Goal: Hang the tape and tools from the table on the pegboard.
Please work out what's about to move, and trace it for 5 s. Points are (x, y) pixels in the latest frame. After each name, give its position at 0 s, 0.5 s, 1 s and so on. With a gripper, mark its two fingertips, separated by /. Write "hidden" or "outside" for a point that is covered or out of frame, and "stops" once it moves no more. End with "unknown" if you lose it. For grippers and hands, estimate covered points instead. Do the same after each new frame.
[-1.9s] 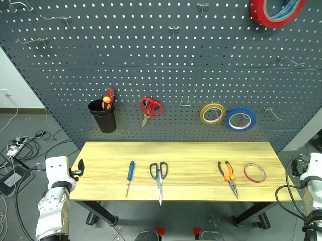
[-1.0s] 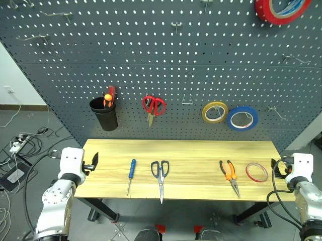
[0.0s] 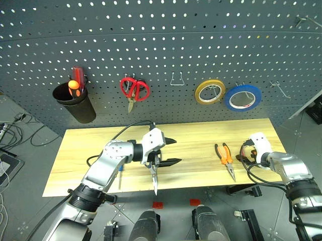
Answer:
thin red tape roll: (252, 155) (259, 148) (269, 130) (269, 110) (268, 92) (267, 90) (266, 91) (264, 90) (269, 93) (270, 93) (272, 93)
orange-handled pliers: (225, 160) (226, 159) (225, 158) (223, 157) (222, 156) (222, 157) (221, 155) (205, 136) (171, 60) (168, 54) (173, 72)
left gripper: (177, 142)/(182, 160) (188, 141)/(193, 160) (197, 136)/(202, 155) (196, 130)/(203, 148) (192, 126)/(199, 144) (175, 133)/(179, 151) (174, 135)/(178, 152) (146, 135)/(156, 149) (130, 119)/(147, 130) (133, 101)/(152, 112) (134, 102)/(153, 111)
right gripper: (237, 157)/(253, 151) (250, 151)/(259, 148) (260, 141)/(267, 138) (251, 132)/(265, 130) (239, 130)/(259, 128) (217, 152)/(234, 150) (217, 155)/(226, 154) (202, 140)/(210, 138) (165, 67)/(176, 64) (163, 62)/(173, 59) (168, 79)/(177, 78)

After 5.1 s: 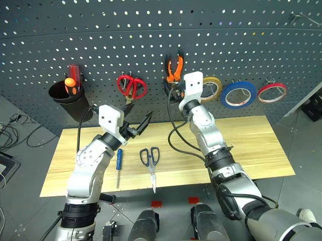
orange-handled pliers: (174, 74) (177, 74) (180, 75) (180, 75) (181, 75) (179, 74) (180, 73) (180, 73) (179, 72) (179, 72) (182, 71)
blue-handled scissors: (151, 166) (151, 166) (153, 165) (153, 165) (156, 164) (145, 163) (136, 158) (138, 159) (138, 158) (137, 158) (138, 153)
left gripper: (134, 103)/(153, 111) (130, 137)/(151, 139) (134, 162)/(158, 164) (141, 166)/(163, 167) (148, 166)/(158, 168) (140, 164)/(144, 166) (130, 161)/(136, 162) (130, 161)/(138, 163) (131, 161)/(137, 163) (132, 161)/(136, 163) (131, 157)/(135, 160)
right gripper: (168, 82)/(177, 80) (171, 138)/(185, 126) (174, 165)/(184, 147) (175, 165)/(185, 149) (177, 161)/(186, 148) (178, 157)/(188, 145) (177, 156)/(187, 143) (176, 157)/(186, 143) (174, 162)/(183, 145) (172, 168)/(181, 148) (171, 165)/(180, 146)

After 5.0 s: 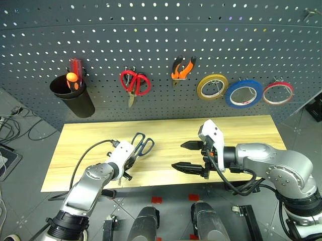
blue-handled scissors: (138, 153) (139, 146) (140, 101) (134, 97) (135, 98) (133, 92) (136, 94) (135, 95) (137, 95) (140, 93) (141, 94)
blue screwdriver: (121, 164) (121, 164) (121, 164) (121, 164) (120, 164) (119, 165) (121, 164) (120, 164) (114, 157) (85, 126) (71, 89)
left gripper: (131, 157)/(135, 160) (132, 150)/(136, 153) (134, 109)/(139, 112) (130, 107)/(135, 110) (128, 112)/(136, 114) (114, 122)/(134, 126) (98, 159)/(118, 160) (110, 156)/(126, 157) (111, 150)/(117, 151) (82, 121)/(90, 123) (67, 85)/(77, 86)
right gripper: (171, 165)/(180, 146) (172, 164)/(181, 144) (169, 146)/(179, 126) (167, 143)/(176, 121) (161, 137)/(171, 114) (164, 145)/(173, 121) (160, 165)/(167, 140) (155, 177)/(161, 149) (155, 173)/(161, 144) (153, 143)/(161, 113) (152, 121)/(162, 92)

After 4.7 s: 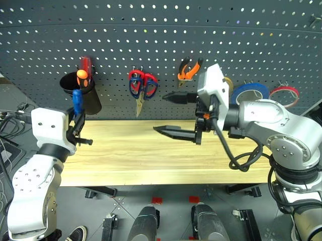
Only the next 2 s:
thin red tape roll: (284, 96) (279, 98) (275, 99) (268, 102) (263, 105)
orange-handled pliers: (189, 72) (185, 75) (182, 78) (179, 82) (178, 86)
blue-handled scissors: (142, 93) (140, 95) (138, 97) (137, 101) (137, 104)
blue screwdriver: (78, 111) (66, 75) (54, 38) (65, 63) (78, 94)
left gripper: (74, 108)/(84, 109) (62, 70)/(72, 71) (49, 31)/(61, 32) (44, 46)/(63, 46) (38, 63)/(64, 61)
right gripper: (153, 128)/(162, 97) (151, 116)/(162, 88) (148, 105)/(162, 79) (150, 110)/(162, 83) (151, 115)/(163, 88)

